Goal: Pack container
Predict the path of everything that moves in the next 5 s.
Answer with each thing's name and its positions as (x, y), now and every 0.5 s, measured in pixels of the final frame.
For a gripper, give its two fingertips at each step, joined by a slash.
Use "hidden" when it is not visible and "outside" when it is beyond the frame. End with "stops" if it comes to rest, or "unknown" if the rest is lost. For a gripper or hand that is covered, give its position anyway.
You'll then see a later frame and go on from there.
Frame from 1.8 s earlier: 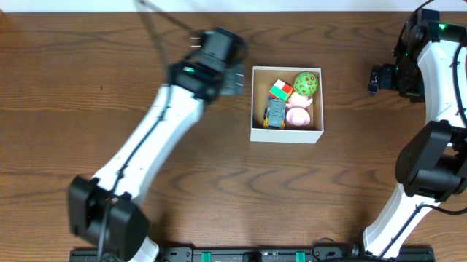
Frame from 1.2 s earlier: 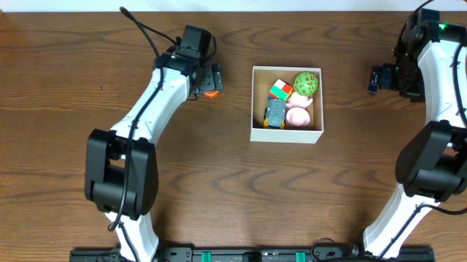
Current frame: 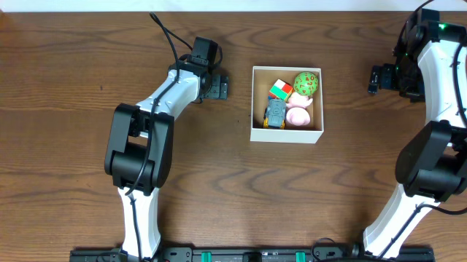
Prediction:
robot's left gripper: (194, 81)/(224, 83) (197, 81)/(227, 83) (201, 83)/(225, 84) (205, 80)/(223, 81) (204, 82)/(221, 83) (200, 53)/(224, 56) (202, 71)/(224, 74) (200, 73)/(222, 76) (200, 76)/(223, 79) stops

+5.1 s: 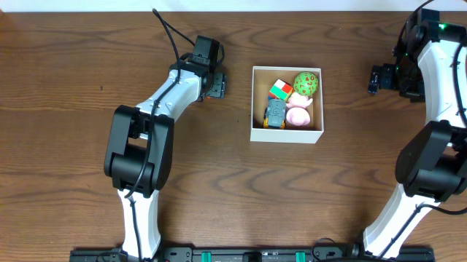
small orange ridged ball: (208, 90) hidden hidden hidden hidden hidden hidden hidden hidden hidden (261, 119)
robot's left gripper: (200, 78)/(223, 81) (200, 78)/(223, 81) (200, 81)/(223, 83) (201, 81)/(223, 83) (203, 81)/(221, 82) (204, 80)/(221, 81) (205, 80)/(220, 81) (212, 62)/(229, 65) (262, 85)/(279, 93) (272, 90)/(288, 97) (272, 94)/(295, 105)

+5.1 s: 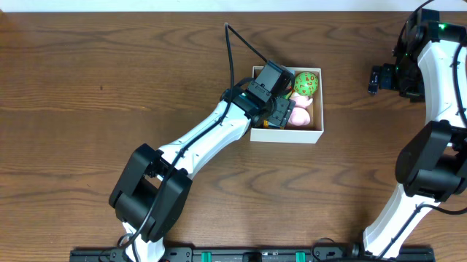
robot's left gripper: (272, 94)/(295, 105) (264, 84)/(295, 99) (200, 82)/(244, 95) (127, 153)/(174, 154) (120, 181)/(162, 175) (136, 175)/(177, 172) (165, 150)/(202, 161) (135, 147)/(175, 152) (134, 137)/(175, 145) (137, 142)/(177, 150) (137, 142)/(177, 149)

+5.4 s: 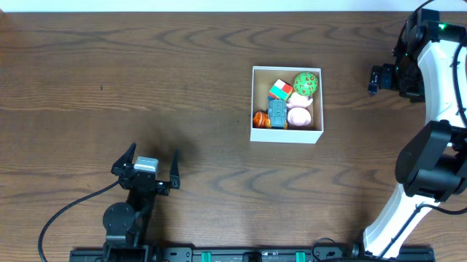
robot's right gripper: (373, 94)/(410, 100) (374, 93)/(411, 99) (371, 67)/(418, 70) (372, 77)/(429, 76) (372, 101)/(423, 101) (344, 132)/(387, 126) (344, 138)/(389, 132) (342, 140)/(385, 135) (334, 148)/(374, 142) stops

